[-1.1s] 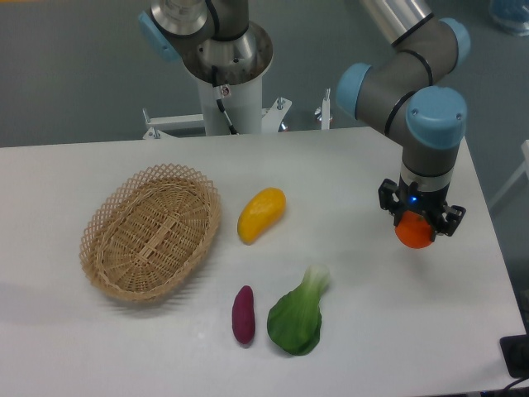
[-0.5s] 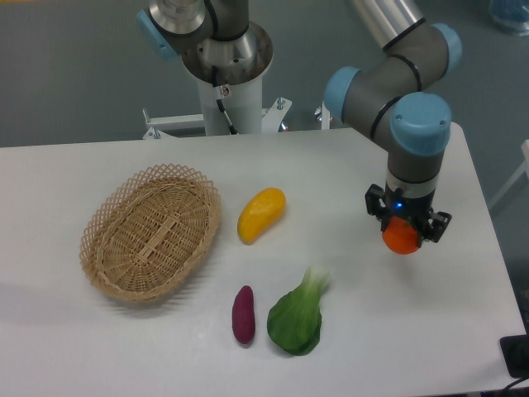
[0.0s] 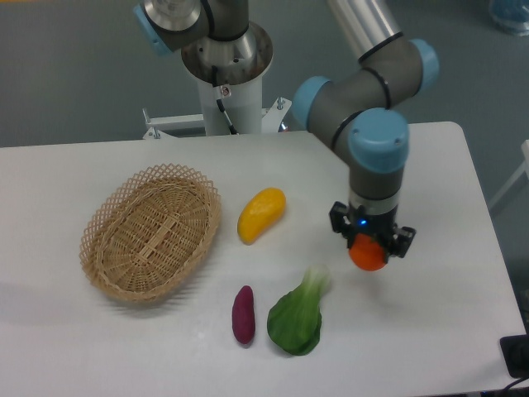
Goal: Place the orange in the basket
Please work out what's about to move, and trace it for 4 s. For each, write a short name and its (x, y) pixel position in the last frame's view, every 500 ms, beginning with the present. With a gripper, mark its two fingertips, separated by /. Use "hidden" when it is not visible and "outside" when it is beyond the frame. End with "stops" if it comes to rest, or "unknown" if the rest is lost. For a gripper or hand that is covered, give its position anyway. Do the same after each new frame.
orange: (369, 252) (314, 267) (250, 267) (188, 260) (174, 246) (171, 252) stops
gripper: (382, 256)/(356, 246) (325, 277)/(301, 266) (261, 273)/(240, 260) (188, 268)/(170, 253) (183, 254)/(159, 234) (194, 256)/(162, 232) (268, 259)/(230, 239) (367, 252)/(322, 237) (395, 245)/(351, 227)

